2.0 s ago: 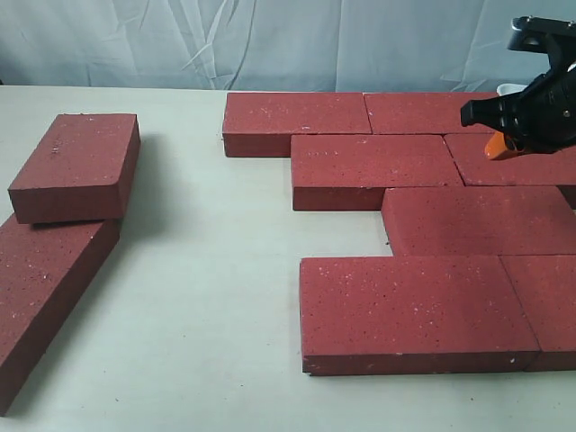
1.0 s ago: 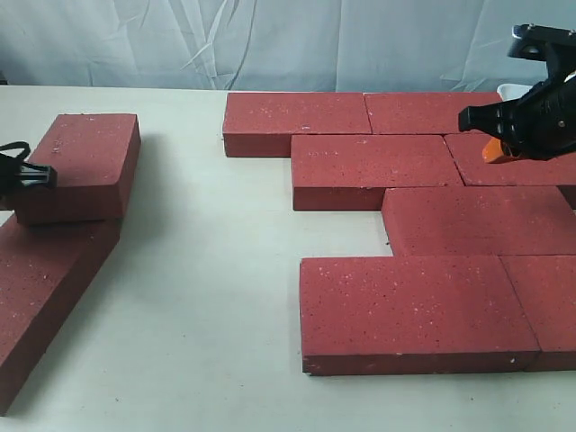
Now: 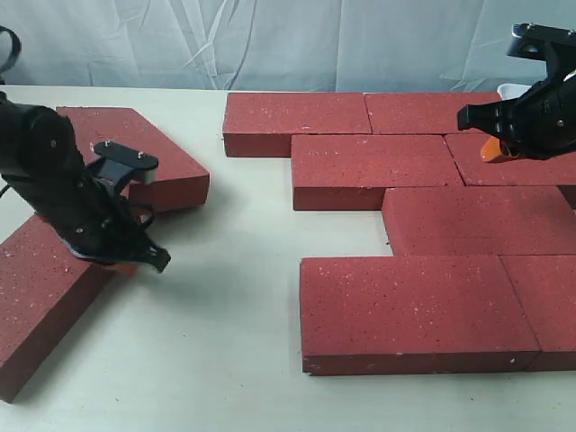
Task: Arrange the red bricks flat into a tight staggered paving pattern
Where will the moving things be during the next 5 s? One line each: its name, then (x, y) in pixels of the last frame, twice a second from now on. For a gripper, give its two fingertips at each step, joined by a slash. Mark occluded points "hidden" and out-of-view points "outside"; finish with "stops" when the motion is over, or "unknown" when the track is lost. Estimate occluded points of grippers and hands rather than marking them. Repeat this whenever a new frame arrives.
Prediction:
red brick: (131, 158) (85, 157) (90, 155) (96, 153) (132, 158) (141, 159) (143, 158) (162, 173) (198, 206) (205, 212) (205, 212)
red brick: (38, 286) (0, 247) (0, 241) (0, 234) stops
robot's left gripper: (125, 265)/(125, 265) (15, 254)/(15, 254) (89, 183)/(89, 184) (27, 177)/(27, 177) (112, 196)/(112, 196) (104, 120)/(104, 120) (111, 161)/(111, 161) (135, 188)/(135, 188) (224, 207)/(224, 207) (166, 141)/(166, 141) (159, 148)/(159, 148)
robot's right gripper: (465, 161)/(465, 161) (464, 161)/(464, 161) (465, 159)/(465, 159) (465, 158)/(465, 158) (465, 158)/(465, 158) (465, 158)/(465, 158) (436, 154)/(436, 154) (384, 154)/(384, 154) (382, 157)/(382, 157) (305, 198)/(305, 198) (204, 302)/(204, 302)

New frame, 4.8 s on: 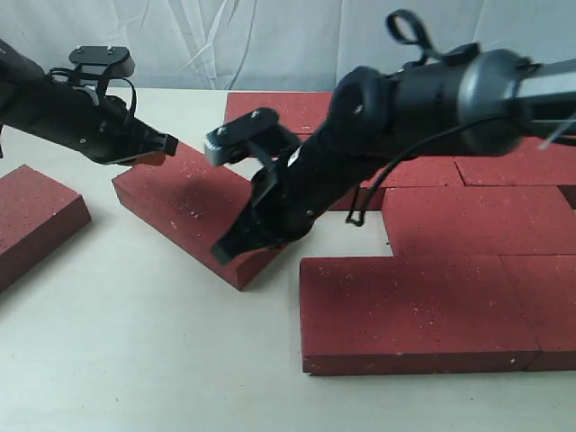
red brick: (205, 212) (205, 212) (208, 207) (208, 206) (215, 208) (223, 214) (222, 218) (217, 221) (212, 221) (208, 227) (224, 228)
red brick: (0, 234) (0, 234) (0, 234) (0, 234) (0, 234) (0, 234) (0, 234) (0, 234) (0, 234) (0, 234) (12, 235)
robot's left gripper: (160, 148)/(160, 148) (160, 150)/(161, 150) (136, 145)/(136, 145) (103, 149)/(103, 149) (129, 172)/(130, 172) (140, 188)/(141, 188) (142, 204)/(143, 204) (137, 216)/(138, 216) (129, 195)/(129, 195) (103, 210)/(103, 210) (99, 208)/(99, 208)
robot's right gripper: (224, 266)/(224, 266) (212, 306)/(212, 306) (247, 292)/(247, 292) (254, 290)/(254, 290) (211, 300)/(211, 300) (236, 302)/(236, 302) (249, 301)/(249, 301) (263, 294)/(263, 294) (239, 287)/(239, 287) (240, 285)/(240, 285) (252, 283)/(252, 283)

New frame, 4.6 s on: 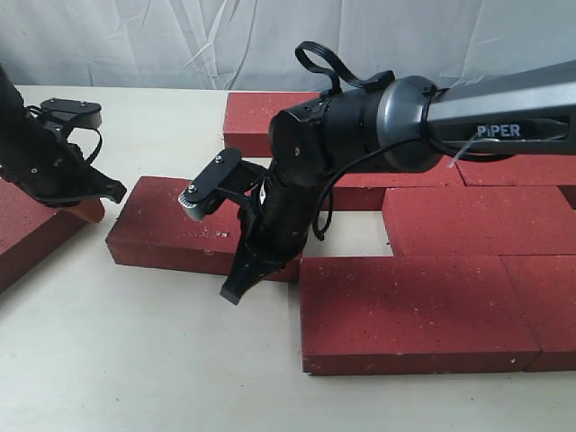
red brick: (207, 229) (229, 228) (250, 228) (272, 228) (287, 229) (296, 230) (299, 231) stops
red brick: (0, 234) (14, 236) (29, 238) (43, 239) (53, 238) (59, 237) (61, 236) (63, 236) (63, 236) (39, 237) (42, 237)
robot's left gripper: (97, 208)/(97, 208) (100, 208)/(100, 208) (128, 232)/(129, 232) (182, 230)/(182, 230) (199, 234)/(200, 234) (206, 238)/(207, 238) (211, 239)/(211, 239) (214, 239)/(214, 239) (214, 241)/(214, 241) (170, 228)/(170, 228) (183, 227)/(183, 227)
robot's right gripper: (243, 285)/(243, 285) (254, 285)/(254, 285) (233, 285)/(233, 285) (232, 275)/(232, 275) (234, 278)/(234, 278) (235, 278)/(235, 278) (234, 277)/(234, 277) (234, 276)/(234, 276) (233, 275)/(233, 275) (243, 264)/(243, 264) (332, 229)/(332, 229)

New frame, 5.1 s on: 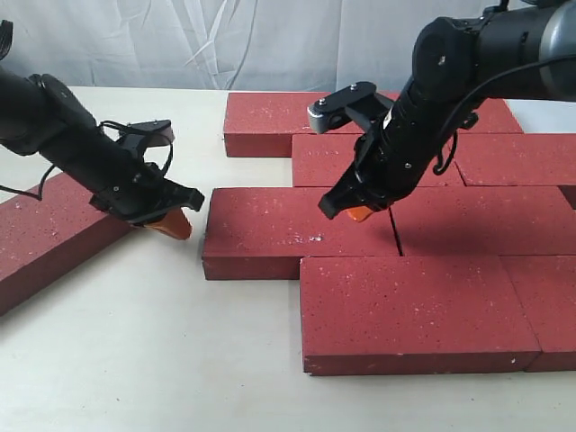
red brick: (44, 238) (44, 238) (44, 238) (44, 238) (48, 233) (53, 224) (70, 216) (91, 211) (93, 212) (93, 210) (97, 205)
robot's left gripper: (188, 224)/(189, 224) (204, 212)/(204, 212) (212, 229)/(212, 229) (178, 205)/(179, 205) (16, 221)/(16, 221) (17, 214)/(18, 215) (63, 184)/(63, 184) (77, 167)/(78, 167) (11, 143)/(11, 143) outside outside
robot's right gripper: (337, 223)/(337, 223) (339, 218)/(339, 218) (338, 217)/(338, 217) (337, 216)/(337, 216) (328, 217)/(328, 217) (318, 218)/(318, 218) (317, 217)/(317, 217) (316, 214)/(316, 214) (266, 185)/(266, 185) (226, 180)/(226, 180) (221, 149)/(221, 149)

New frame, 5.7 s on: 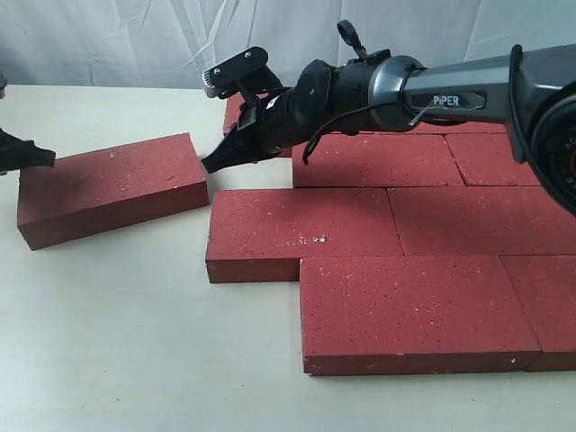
red brick: (113, 189) (120, 187) (123, 182) (123, 184) (125, 190) (123, 191) (123, 191) (123, 187) (125, 183) stops
robot's left gripper: outside (20, 190)/(20, 190) (35, 164)/(35, 164) (44, 159)/(44, 159) (44, 167)/(45, 167) (29, 170)/(29, 170) (32, 176)/(33, 177) (37, 167)/(37, 167) (39, 160)/(40, 160) (46, 154)/(47, 154) (32, 142)/(32, 142)
robot's right gripper: (213, 160)/(213, 160) (199, 168)/(199, 168) (182, 184)/(182, 184) (174, 198)/(174, 198) (171, 190)/(171, 190) (164, 217)/(164, 217) (161, 247)/(161, 247) (165, 231)/(165, 231) (165, 222)/(165, 222) (166, 216)/(166, 216) (162, 210)/(162, 210)

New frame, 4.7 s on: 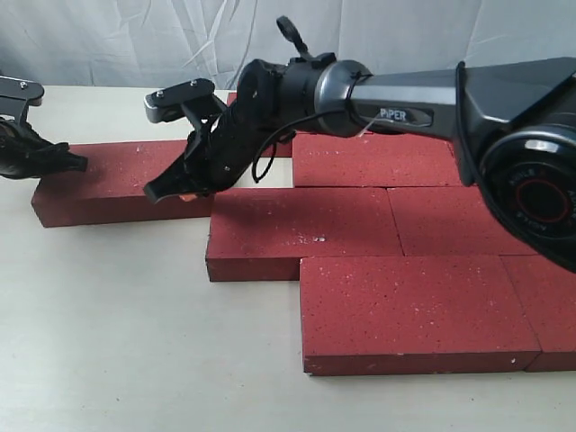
red brick: (126, 182) (123, 181) (126, 179) (140, 176) (157, 174) (193, 174) (211, 174) stops
robot's left gripper: (46, 154)/(47, 154) (31, 148)/(32, 148) (41, 166)/(41, 166) (65, 155)/(66, 155) (77, 138)/(77, 138) (122, 133)/(123, 133) (137, 132)/(137, 132) (125, 133)/(125, 133) (72, 167)/(72, 167) (73, 179)/(73, 179) (43, 180)/(44, 180)
robot's right gripper: (160, 204)/(160, 204) (167, 222)/(167, 222) (166, 216)/(166, 216) (166, 215)/(166, 215) (183, 155)/(183, 155) (266, 157)/(266, 157) (273, 156)/(273, 156) (264, 158)/(264, 158) (266, 180)/(266, 180) (279, 223)/(279, 223) (372, 214)/(372, 214)

